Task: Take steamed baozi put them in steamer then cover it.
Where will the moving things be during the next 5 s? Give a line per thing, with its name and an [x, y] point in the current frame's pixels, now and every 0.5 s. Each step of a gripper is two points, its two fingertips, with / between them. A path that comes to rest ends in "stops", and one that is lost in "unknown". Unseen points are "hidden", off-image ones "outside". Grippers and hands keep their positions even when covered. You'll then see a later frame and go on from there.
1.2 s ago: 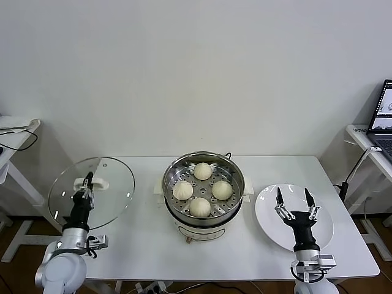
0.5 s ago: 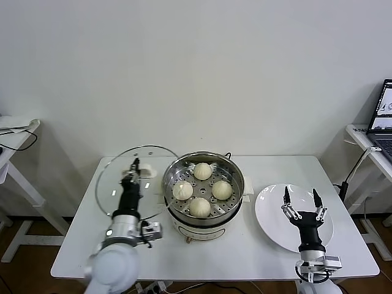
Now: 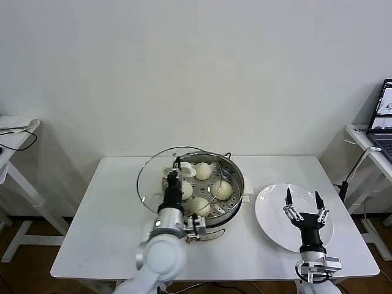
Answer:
glass lid with white handle: [179, 181] [189, 182] [199, 182] [204, 183] stops
robot's left gripper: [176, 156]/[177, 159] [191, 156]/[192, 158] [203, 157]/[203, 160] [207, 159]/[207, 161] [206, 160]/[206, 162] [206, 161]/[206, 163] [206, 161]/[206, 163] [208, 156]/[207, 168] [196, 157]/[197, 173] [153, 158]/[165, 175] [116, 175]/[143, 186]
robot's right gripper: [319, 192]/[292, 189] [317, 194]/[290, 190] [316, 195]/[289, 192] [314, 195]/[288, 192] [314, 194]/[287, 192] [313, 194]/[287, 192] [313, 194]/[287, 192] [313, 193]/[286, 191] [313, 192]/[286, 191] [314, 190]/[287, 189] [313, 186]/[286, 185]

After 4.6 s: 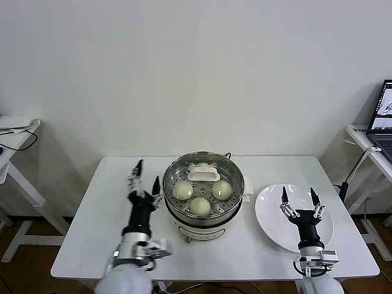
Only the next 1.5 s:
robot's left gripper: [145, 159]/[160, 176] [114, 176]/[142, 187] [107, 186]/[137, 194] [110, 191]/[139, 198]

